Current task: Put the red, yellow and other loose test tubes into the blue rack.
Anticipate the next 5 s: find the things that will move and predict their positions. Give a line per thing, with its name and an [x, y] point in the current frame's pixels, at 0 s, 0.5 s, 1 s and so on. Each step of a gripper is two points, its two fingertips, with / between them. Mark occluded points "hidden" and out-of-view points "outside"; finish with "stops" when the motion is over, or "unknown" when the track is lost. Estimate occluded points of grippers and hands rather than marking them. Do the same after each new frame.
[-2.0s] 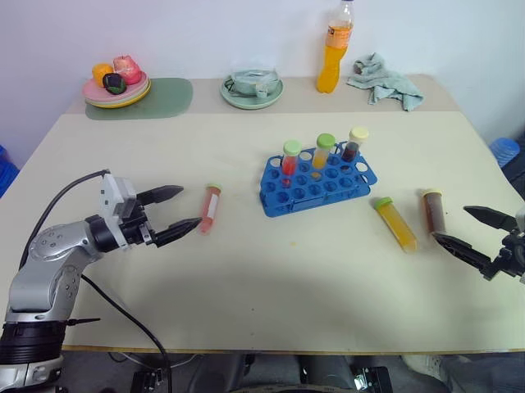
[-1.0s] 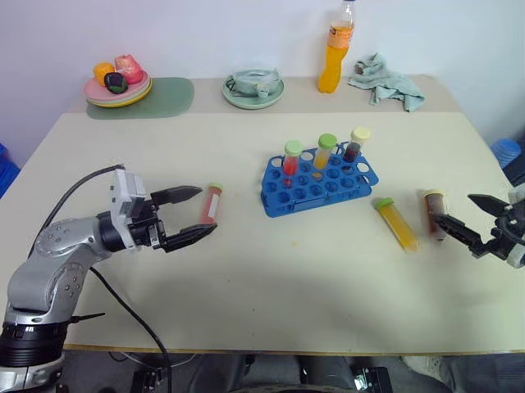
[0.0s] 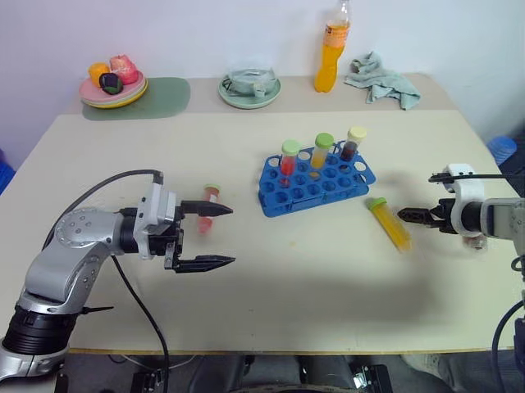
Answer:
brown test tube with cream cap: [471, 224] [518, 239] [484, 226] [444, 220] [413, 218] [401, 216] [401, 216] [413, 217] [397, 204] [368, 158] [361, 155]
yellow test tube with green cap: [390, 224] [384, 225] [381, 224] [381, 224] [384, 224] [381, 224] [381, 224] [381, 224] [381, 224] [381, 224] [377, 223]
left gripper: [233, 211]/[236, 259] [234, 215]/[235, 263] [239, 211]/[240, 259] [239, 213]/[241, 260] [240, 215]/[241, 263] [241, 216]/[244, 263] [243, 219]/[247, 267] [244, 222]/[249, 271] [242, 222]/[247, 271] [244, 206]/[256, 251] [240, 196]/[258, 234]
right gripper: [398, 214]/[428, 212] [469, 175]/[502, 179] [491, 199]/[522, 201] [450, 208]/[483, 206] [399, 211]/[431, 206] [389, 219]/[420, 213] [386, 212]/[416, 205] [396, 211]/[409, 205] [380, 201]/[395, 190] [355, 149]/[382, 143] [351, 144]/[375, 142]

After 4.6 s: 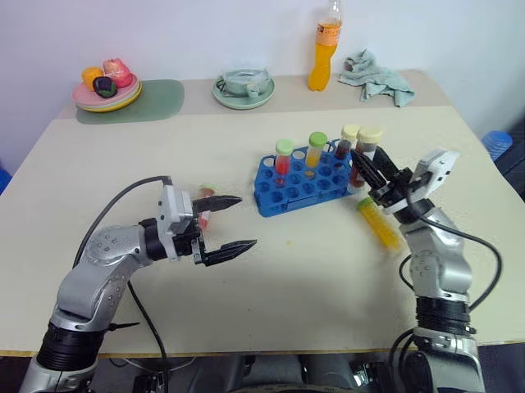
brown test tube with cream cap: [363, 160] [361, 154] [360, 150] [359, 150] [356, 152] [361, 148] [371, 137] [361, 137] [357, 140] [358, 146] [358, 151]
yellow test tube with green cap: [380, 224] [377, 223] [374, 222] [374, 222] [375, 223] [374, 222] [372, 221] [367, 223] stops
left gripper: [243, 199]/[257, 241] [239, 195]/[258, 232] [236, 192]/[259, 225] [236, 193]/[259, 227] [236, 193]/[260, 227] [238, 189]/[262, 224] [240, 187]/[264, 221] [241, 186]/[266, 220] [242, 183]/[267, 218] [236, 187]/[261, 222] [230, 191]/[255, 225]
right gripper: [350, 150]/[376, 146] [351, 143]/[375, 141] [352, 137]/[374, 138] [352, 138]/[374, 139] [348, 140]/[371, 140] [354, 136]/[376, 137] [364, 125]/[387, 128] [355, 122]/[376, 125] [351, 126]/[370, 129] [352, 132]/[371, 136] [352, 137]/[372, 141]

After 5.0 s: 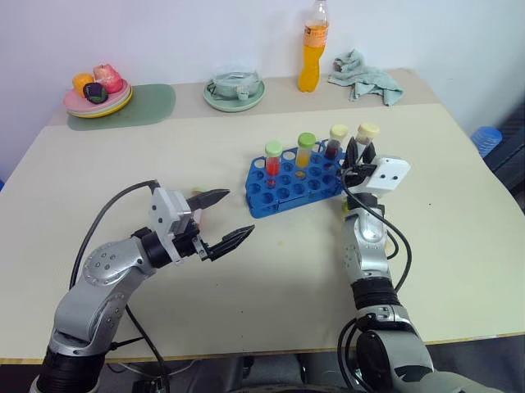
brown test tube with cream cap: [358, 151] [356, 153] [354, 155] [355, 160] [350, 165] [349, 165] [351, 165] [354, 165] stops
left gripper: [230, 191]/[255, 225] [224, 211]/[246, 245] [218, 232]/[236, 265] [211, 240]/[229, 274] [198, 223]/[218, 260] [211, 186]/[230, 220] [237, 173]/[252, 210] [246, 188]/[255, 228] [242, 195]/[251, 234] stops
right gripper: [352, 137]/[372, 141] [350, 140]/[370, 143] [349, 143]/[368, 146] [343, 142]/[374, 144] [341, 139]/[383, 133] [347, 149]/[388, 136] [357, 177]/[390, 161] [367, 197]/[396, 183] [362, 212]/[387, 198] [359, 217]/[380, 204] [356, 223]/[373, 210]

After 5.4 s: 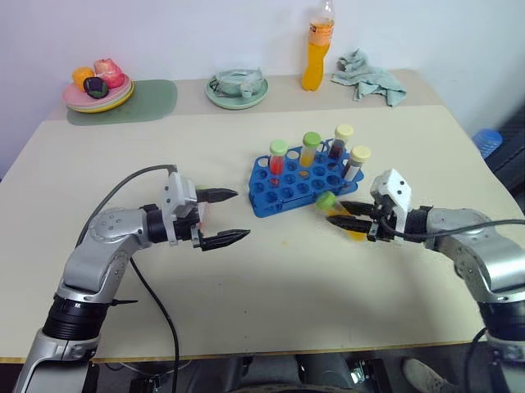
yellow test tube with green cap: [341, 216] [315, 157] [323, 157] [319, 158] [317, 158] [317, 163] [316, 170] [317, 176] [319, 175] [326, 176] [325, 175]
left gripper: [238, 193]/[250, 231] [226, 188]/[239, 223] [215, 192]/[229, 228] [208, 194]/[224, 229] [206, 194]/[221, 229] [207, 194]/[223, 229] [210, 190]/[227, 223] [208, 164]/[232, 190] [185, 161]/[218, 170] [189, 174]/[216, 171] [178, 187]/[217, 183]
right gripper: [326, 218]/[340, 202] [302, 148]/[324, 142] [313, 147]/[335, 143] [308, 148]/[329, 146] [306, 148]/[327, 147] [307, 154]/[327, 152] [295, 168]/[327, 158] [308, 181]/[337, 160] [344, 217]/[364, 182] [340, 214]/[356, 171] [337, 214]/[356, 173]

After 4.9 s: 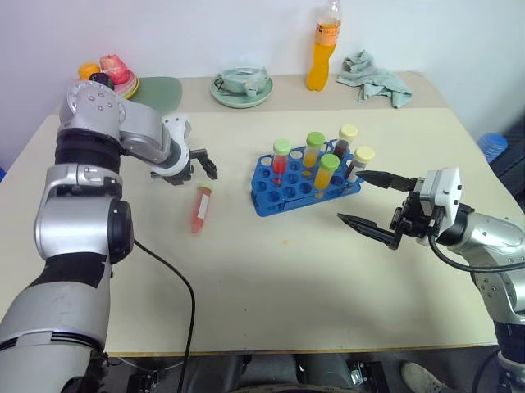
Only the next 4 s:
red test tube with light green cap: [201, 209] [200, 209] [193, 208] [199, 194] [241, 167] [292, 169] [297, 174] [293, 182] [291, 182]
left gripper: [177, 183]/[217, 179] [183, 206]/[220, 200] [184, 206]/[203, 204] [196, 188]/[208, 192] [242, 159]/[252, 169] [295, 160]/[305, 174] [299, 166]/[307, 178] [297, 168]/[310, 191] [248, 164]/[269, 188]
right gripper: [337, 214]/[355, 173] [336, 214]/[358, 174] [335, 213]/[358, 174] [334, 212]/[357, 172] [338, 223]/[361, 189] [354, 241]/[382, 214] [358, 244]/[390, 218] [359, 242]/[393, 215] [370, 220]/[407, 200]

